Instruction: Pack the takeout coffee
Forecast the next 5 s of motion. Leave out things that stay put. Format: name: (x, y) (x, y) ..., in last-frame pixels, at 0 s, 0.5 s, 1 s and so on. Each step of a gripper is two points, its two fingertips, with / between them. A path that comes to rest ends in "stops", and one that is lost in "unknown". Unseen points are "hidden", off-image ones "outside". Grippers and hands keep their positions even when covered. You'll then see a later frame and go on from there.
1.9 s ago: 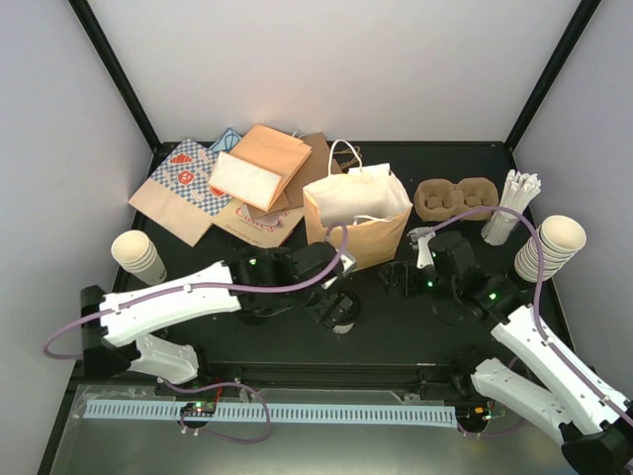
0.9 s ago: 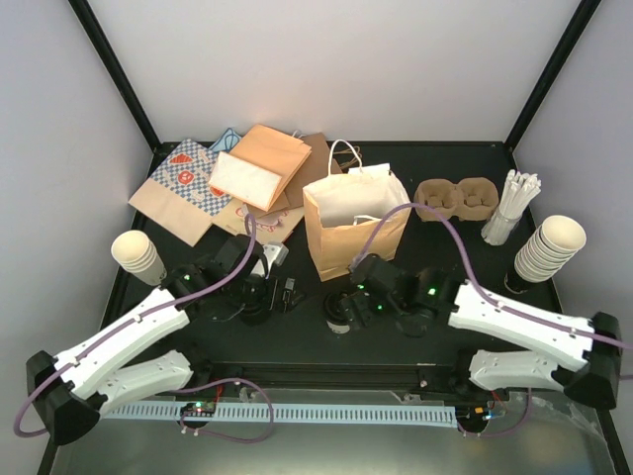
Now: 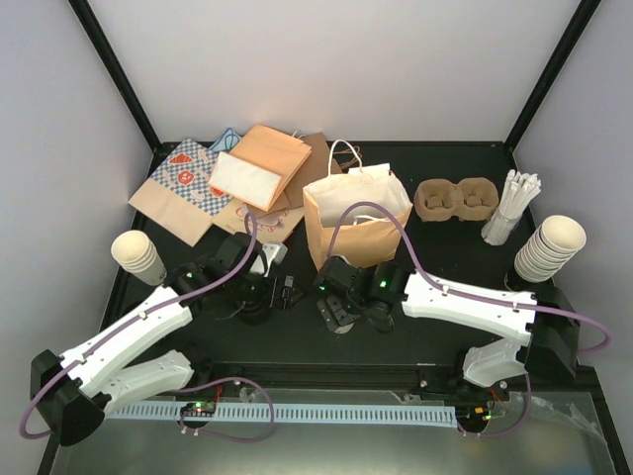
white coffee cup with black lid: (341, 312) (341, 312) (342, 311) (343, 311) (343, 303) (322, 272) (346, 222) (372, 172) (388, 159) (387, 175) (376, 195)
robot's left gripper: (276, 287)/(305, 294) (275, 286)/(304, 293) (275, 286)/(304, 293) (274, 286)/(304, 293) (270, 285)/(300, 292) (249, 257)/(285, 262) (239, 236)/(277, 241) (249, 223)/(287, 230) (276, 194)/(312, 206) (290, 174)/(323, 192) (292, 173)/(324, 192)
robot's right gripper: (325, 313)/(356, 294) (326, 312)/(356, 294) (329, 311)/(357, 293) (329, 311)/(356, 293) (332, 304)/(359, 286) (322, 276)/(350, 256) (320, 230)/(351, 207) (363, 182)/(402, 164) (382, 172)/(425, 157) (379, 185)/(417, 170) (371, 196)/(405, 183)

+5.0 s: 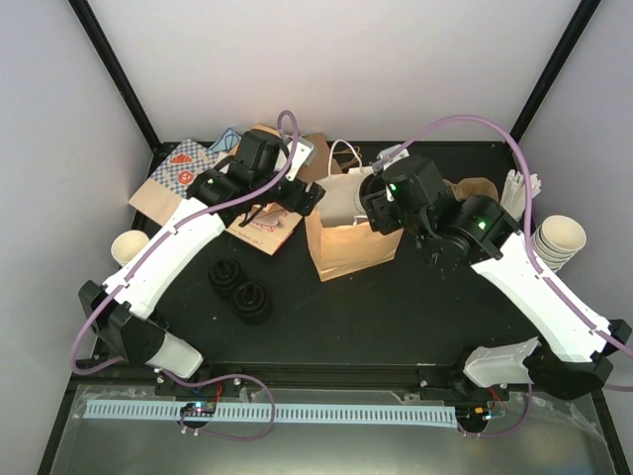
white coffee cup with black lid: (375, 196) (374, 218) (380, 234) (378, 240) (368, 250) (355, 265) (342, 285) (335, 294) (335, 295) (331, 300) (327, 306)
brown paper bag with white handles: (356, 221) (356, 228) (356, 234) (356, 236) (353, 240) (347, 249) (341, 268) (336, 286) (337, 292) (340, 295) (344, 300)
robot's left gripper: (291, 174)/(323, 194) (294, 175)/(323, 197) (313, 189)/(338, 216) (330, 192)/(344, 209) (347, 211)/(347, 212) (328, 219)/(328, 219) (318, 233)/(318, 233) (314, 260)/(314, 260) (318, 269)/(318, 269) (321, 274)/(321, 274) (324, 280)/(324, 280)
robot's right gripper: (368, 200)/(401, 186) (369, 221)/(400, 206) (376, 237)/(406, 221) (378, 243)/(408, 227) (375, 252)/(403, 234) (356, 274)/(380, 252) (344, 298)/(365, 272) (337, 316)/(353, 284) (336, 314)/(345, 283) (332, 320)/(336, 289) (330, 332)/(330, 303)

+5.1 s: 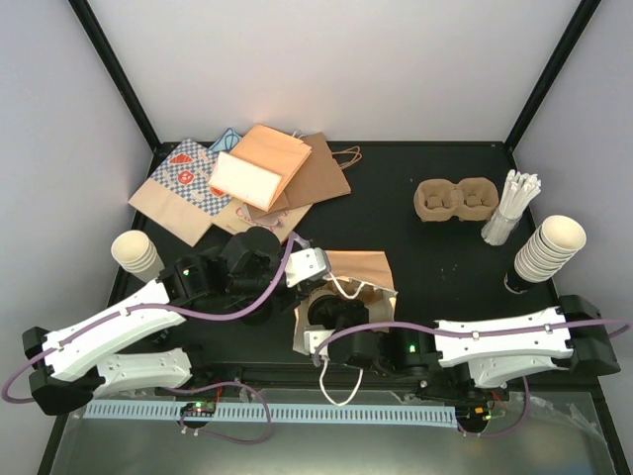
robot's left gripper: (324, 281)/(324, 281) (324, 286)/(324, 286) (322, 290)/(322, 290) (323, 291)/(323, 292) (324, 291)/(324, 292) (324, 294)/(324, 294) (325, 295)/(325, 295) (323, 296)/(323, 296) (322, 295)/(322, 296) (321, 295)/(321, 295) (323, 288)/(323, 289)
robot's right gripper: (329, 332)/(328, 303) (326, 328)/(325, 300) (325, 320)/(324, 294) (329, 318)/(330, 290) (327, 313)/(329, 286) (323, 315)/(325, 288) (321, 314)/(322, 287) (319, 311)/(321, 284) (316, 309)/(319, 282) stops

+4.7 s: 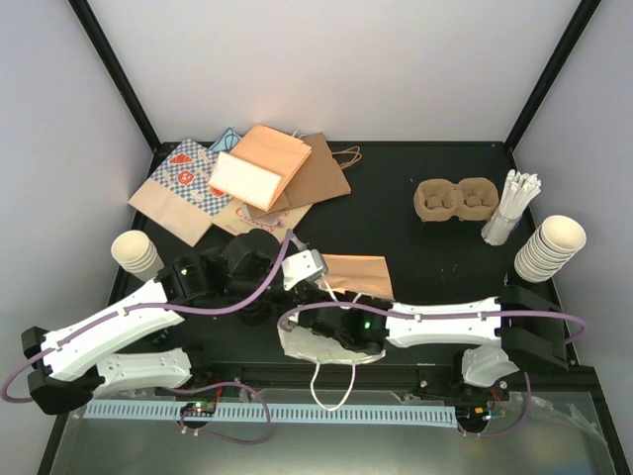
brown paper bag with white handles: (336, 309) (340, 302) (338, 278) (335, 251) (334, 242) (332, 241) (330, 240) (332, 242) (335, 245) (338, 248) (340, 251)
robot's left gripper: (321, 293)/(321, 294) (326, 277)/(328, 281) (311, 213)/(337, 249) (248, 184)/(284, 202) (247, 238)/(278, 238) (260, 253)/(286, 252) (264, 256)/(289, 255) (267, 258)/(292, 257) (266, 257)/(291, 257) (262, 258)/(288, 259) (259, 255)/(286, 257)
robot's right gripper: (316, 308)/(318, 281) (319, 305)/(322, 276) (315, 291)/(321, 263) (315, 270)/(323, 243) (315, 260)/(323, 236) (311, 262)/(319, 238) (307, 263)/(317, 238) (310, 262)/(320, 237) (314, 266)/(329, 231) (318, 261)/(335, 225) (322, 254)/(340, 216)

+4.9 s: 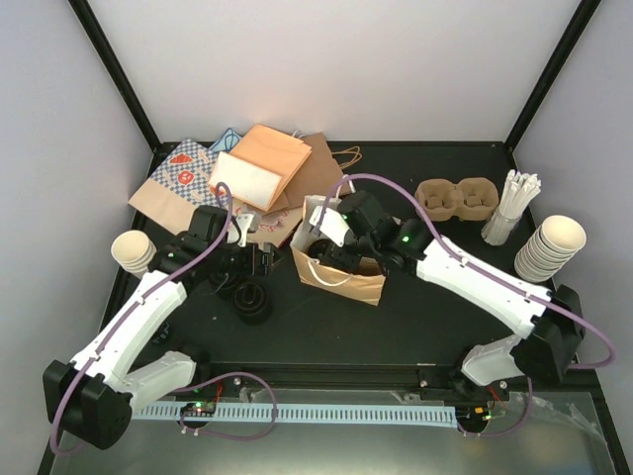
white coffee cup with black lid: (323, 256) (324, 256) (324, 256) (325, 256) (325, 256) (327, 255) (329, 253) (338, 245) (343, 237) stops
brown paper bag with white handles: (340, 251) (342, 251) (343, 250) (344, 250) (345, 250) (346, 249) (348, 245) (354, 236) (365, 228) stops
robot's left gripper: (259, 256)/(286, 258) (254, 248)/(282, 252) (237, 236)/(269, 241) (254, 230)/(283, 237) (275, 218)/(307, 230) (294, 218)/(311, 222) (303, 217)/(303, 217) (308, 211)/(308, 211) (309, 197)/(322, 200) (283, 182)/(321, 191) (218, 226)/(259, 230)
robot's right gripper: (321, 256)/(339, 218) (321, 251)/(341, 212) (317, 242)/(339, 201) (326, 228)/(356, 189) (376, 223)/(421, 206) (383, 231)/(413, 232) (398, 233)/(398, 233) (412, 215)/(412, 216) (416, 200)/(430, 203) (408, 180)/(454, 186) (422, 215)/(466, 218)

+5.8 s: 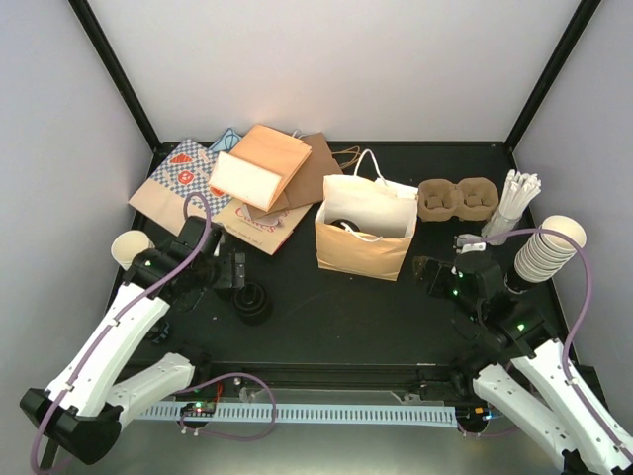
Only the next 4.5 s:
robot's left gripper: (204, 272)/(244, 269) (221, 275)/(258, 273) (223, 266)/(260, 268) (233, 255)/(269, 261) (238, 255)/(272, 262) stops
robot's right gripper: (415, 260)/(452, 267) (418, 251)/(457, 262) (446, 224)/(491, 239) (518, 206)/(560, 232) (531, 203)/(561, 229) (545, 201)/(582, 229) (546, 192)/(570, 210) (536, 215)/(555, 228) (540, 214)/(555, 225) (551, 218)/(554, 220)

